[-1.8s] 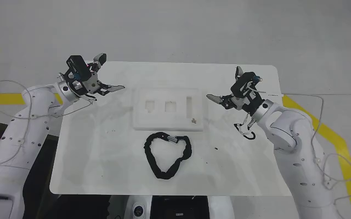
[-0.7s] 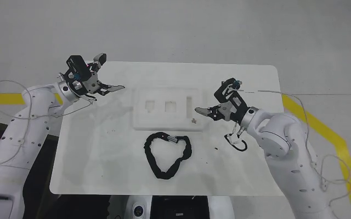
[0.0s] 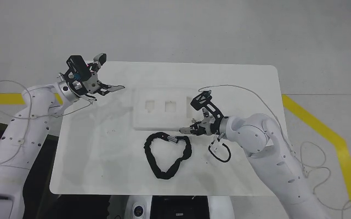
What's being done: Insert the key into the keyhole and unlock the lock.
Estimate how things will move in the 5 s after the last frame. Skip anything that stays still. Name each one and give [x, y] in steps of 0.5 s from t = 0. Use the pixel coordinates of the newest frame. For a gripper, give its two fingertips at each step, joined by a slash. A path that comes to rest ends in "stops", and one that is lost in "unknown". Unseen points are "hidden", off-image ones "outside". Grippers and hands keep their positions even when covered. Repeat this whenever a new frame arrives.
small metal key: [194, 121] [194, 121] [194, 121] [194, 121] [193, 120] [193, 118] [193, 114] [190, 113] [202, 108] stops
robot's left gripper: [104, 53]/[124, 88] [104, 53]/[124, 88] [104, 53]/[124, 88] [104, 53]/[124, 88] [104, 53]/[124, 88] [104, 53]/[124, 88] [104, 53]/[124, 88] [104, 53]/[124, 88] [104, 53]/[124, 88] [117, 63]/[133, 98] [155, 99]/[154, 137]
robot's right gripper: [179, 132]/[201, 114] [178, 130]/[199, 114] [185, 127]/[194, 120] [188, 124]/[195, 120] [191, 121]/[192, 120] [192, 118]/[193, 118] [200, 113]/[200, 113] [192, 113]/[192, 113] [205, 108]/[205, 108] [207, 106]/[207, 106] [207, 106]/[207, 106]

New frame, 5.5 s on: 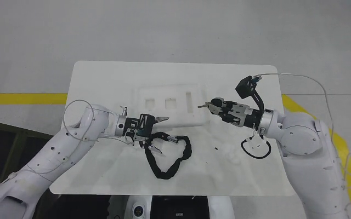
small metal key: [204, 106] [204, 106] [204, 106] [204, 106] [204, 106] [204, 106] [201, 109] [189, 116] [174, 122] [172, 121] [171, 121]
black sleeved chain lock: [167, 154] [167, 154] [167, 154] [167, 154] [167, 154] [167, 154] [166, 152] [163, 146] [159, 140] stops
robot's left gripper: [168, 116]/[161, 153] [169, 120]/[160, 156] [173, 130]/[160, 163] [173, 127]/[161, 158] [174, 128]/[165, 154] [173, 134]/[171, 144] [172, 134]/[172, 136] [166, 124]/[166, 126] [162, 122]/[162, 124] stops
robot's right gripper: [207, 106]/[207, 106] [207, 106]/[207, 106] [207, 106]/[207, 106] [207, 106]/[207, 106] [207, 106]/[207, 106] [207, 106]/[207, 106] [207, 106]/[207, 106] [190, 119]/[190, 119] [176, 122]/[176, 121] stops

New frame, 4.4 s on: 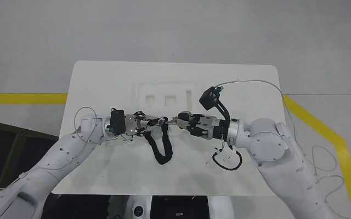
small metal key: [172, 121] [171, 121] [169, 121] [166, 121] [166, 119] [165, 119] [164, 119] [161, 119] stops
robot's right gripper: [175, 121]/[175, 121] [174, 121]/[174, 121] [172, 120]/[172, 120] [166, 122]/[166, 122] [167, 119]/[167, 119] [167, 119]/[167, 119] [164, 120]/[165, 120] [161, 121]/[161, 121] stops

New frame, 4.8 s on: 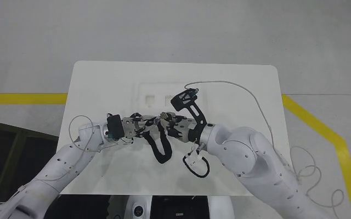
small metal key: [162, 117] [161, 116] [160, 115] [160, 115] [157, 117] stops
robot's right gripper: [160, 121]/[160, 120] [158, 120]/[158, 120] [157, 119]/[158, 119] [157, 119]/[157, 119] [156, 121]/[156, 121] [155, 123]/[156, 122] [155, 123]/[155, 123] [149, 126]/[163, 117] [157, 121]/[166, 114] [160, 117]/[160, 117] [159, 117]/[159, 117]

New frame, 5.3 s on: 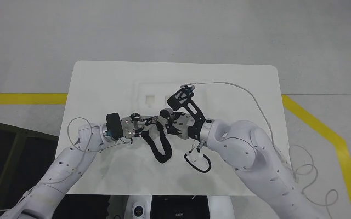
small metal key: [155, 119] [157, 119] [166, 123] [171, 123] [173, 124] [175, 125] [175, 127] [175, 129] [171, 127] [167, 122] [164, 109]
black sleeved chain lock: [157, 139] [157, 139] [159, 143] [160, 145] [160, 146] [161, 147] [161, 149] [161, 149] [162, 149] [164, 146] [169, 141]
robot's left gripper: [156, 118]/[156, 120] [156, 117]/[156, 119] [163, 123]/[163, 125] [166, 125]/[166, 127] [167, 125]/[167, 126] [168, 128]/[168, 129] [169, 129]/[169, 131] [169, 130]/[169, 131] [168, 129]/[168, 131] [160, 123]/[160, 125] [156, 108]/[156, 112]
robot's right gripper: [158, 118]/[158, 118] [149, 128]/[165, 111] [172, 142]/[183, 104] [180, 145]/[186, 105] [178, 148]/[179, 105] [177, 137]/[177, 108] [173, 128]/[172, 123] [169, 130]/[169, 130] [164, 129]/[164, 128] [168, 144]/[178, 106] [177, 145]/[192, 106]

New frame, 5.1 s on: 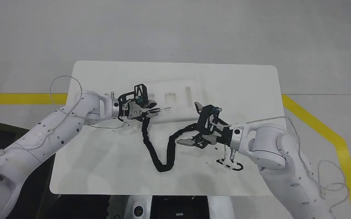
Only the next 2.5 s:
robot's left gripper: [156, 103]/[158, 115] [140, 63]/[151, 100] [109, 40]/[128, 78] [96, 38]/[117, 76] stops
robot's right gripper: [177, 145]/[192, 106] [196, 113]/[216, 83] [224, 82]/[254, 55] [230, 77]/[264, 50] stops

